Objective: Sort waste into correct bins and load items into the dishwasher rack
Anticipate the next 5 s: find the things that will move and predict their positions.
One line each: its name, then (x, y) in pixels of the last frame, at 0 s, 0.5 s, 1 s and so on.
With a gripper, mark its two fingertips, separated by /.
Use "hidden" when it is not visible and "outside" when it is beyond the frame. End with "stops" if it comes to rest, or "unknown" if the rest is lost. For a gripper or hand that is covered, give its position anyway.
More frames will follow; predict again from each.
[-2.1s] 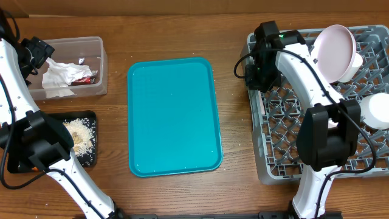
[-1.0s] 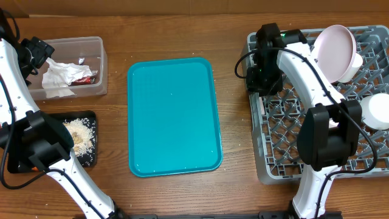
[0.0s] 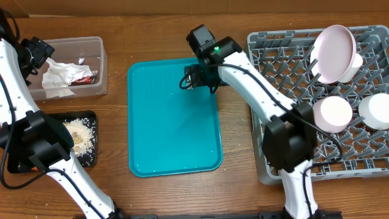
robot's right gripper: (191, 85)/(216, 82) (200, 90)/(215, 88) (207, 89)/(219, 88) (212, 89)/(216, 89) (217, 87)/(219, 87) (217, 88)/(223, 88) (218, 81)/(236, 80) (226, 80)/(247, 80) (192, 107)/(225, 97) (205, 96)/(240, 90) (236, 64)/(273, 59)

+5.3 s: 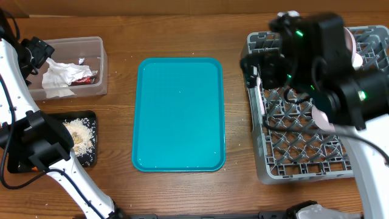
robot's left gripper: (32, 83)/(50, 58) (32, 83)/(50, 58) (32, 83)/(50, 58) (32, 83)/(50, 58) (32, 83)/(50, 58) (32, 83)/(50, 58) (50, 73)/(71, 49) (107, 106)/(137, 90) (122, 100)/(153, 96) (121, 122)/(151, 124) (106, 133)/(136, 130)
robot's right gripper: (243, 66)/(279, 58) (255, 114)/(285, 104) (261, 131)/(290, 122) (279, 124)/(311, 122) stops

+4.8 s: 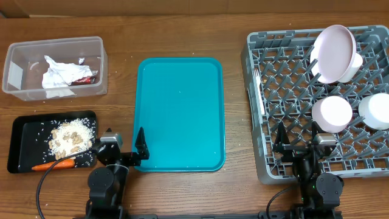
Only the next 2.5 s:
robot's left gripper: (112, 131)/(141, 129) (96, 132)/(127, 127) stops

